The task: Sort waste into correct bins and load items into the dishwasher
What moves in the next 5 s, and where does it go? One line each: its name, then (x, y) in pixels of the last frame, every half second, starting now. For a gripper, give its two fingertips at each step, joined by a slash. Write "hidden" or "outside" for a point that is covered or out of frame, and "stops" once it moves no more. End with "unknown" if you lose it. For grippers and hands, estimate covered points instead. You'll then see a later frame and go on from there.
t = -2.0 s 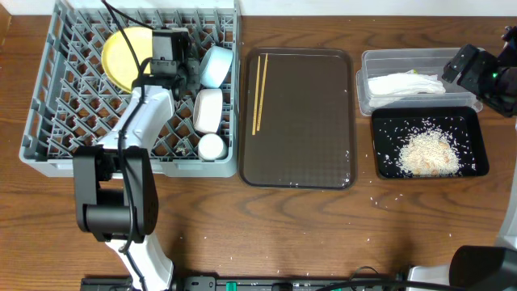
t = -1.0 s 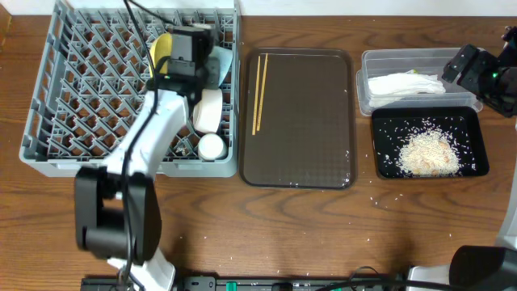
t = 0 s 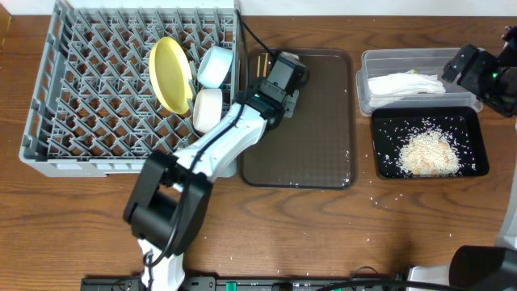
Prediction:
wooden chopstick: (263, 92) (263, 92) (263, 92) (263, 92) (267, 93) (278, 94) (284, 95) stops
wooden chopstick: (256, 95) (256, 95) (256, 95) (258, 95) (264, 97) (276, 98) (284, 99) stops
robot's left gripper: (270, 86)/(284, 91) (265, 95)/(278, 99) (262, 95)/(275, 99) (257, 97)/(270, 99) (262, 98)/(275, 100) (283, 107)/(294, 110) (289, 100)/(301, 101) (284, 99)/(296, 99) (288, 100)/(300, 99) stops

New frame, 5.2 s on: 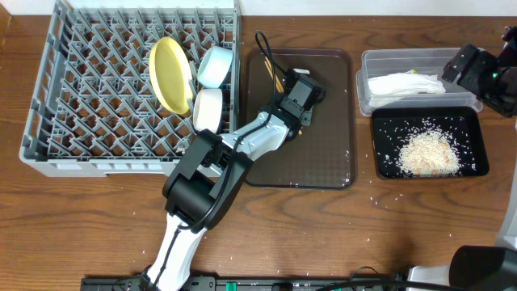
wooden chopstick: (284, 95) (286, 96) (274, 88) (252, 74) (230, 59) hidden hidden hidden hidden (188, 99) (188, 99)
robot's left gripper: (288, 99)/(300, 102) (288, 107)/(300, 110) (289, 116)/(292, 116) (292, 124)/(294, 124) (265, 98)/(267, 98) (185, 97)/(187, 97) (177, 98)/(195, 99) (237, 92)/(253, 92) (268, 106)/(282, 107) (272, 111)/(283, 111) (272, 117)/(282, 117)

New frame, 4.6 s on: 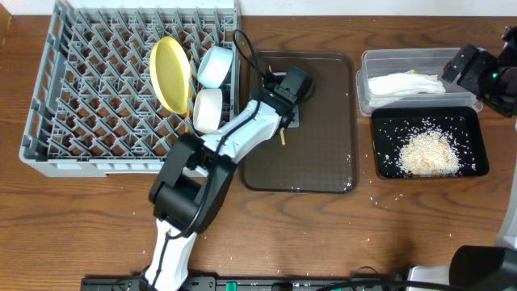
wooden chopstick: (277, 105) (277, 105) (276, 106) (277, 107) (224, 61) (200, 79) (189, 96) stops
robot's left gripper: (272, 114)/(283, 114) (272, 117)/(282, 117) (274, 117)/(281, 117) (277, 119)/(279, 119) (221, 83)/(223, 83) (175, 85)/(182, 87) (167, 94)/(180, 97) (141, 136)/(183, 142) (129, 161)/(177, 168) (93, 145)/(148, 140) (102, 156)/(151, 149)

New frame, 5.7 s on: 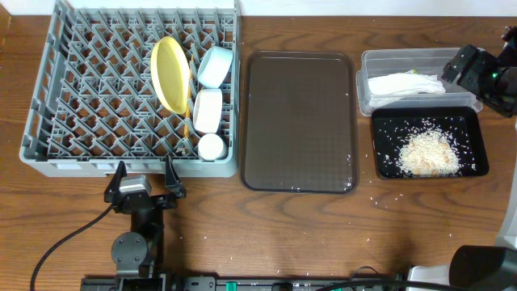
robot's left gripper: (125, 162)/(168, 156) (133, 168)/(174, 163) stops
robot's right gripper: (447, 66)/(488, 91) (447, 66)/(488, 91) (447, 66)/(488, 91) (447, 66)/(488, 91) (446, 66)/(487, 90) (398, 49)/(448, 61) (410, 94)/(459, 106) (386, 152)/(429, 157) (380, 164)/(422, 168) stops

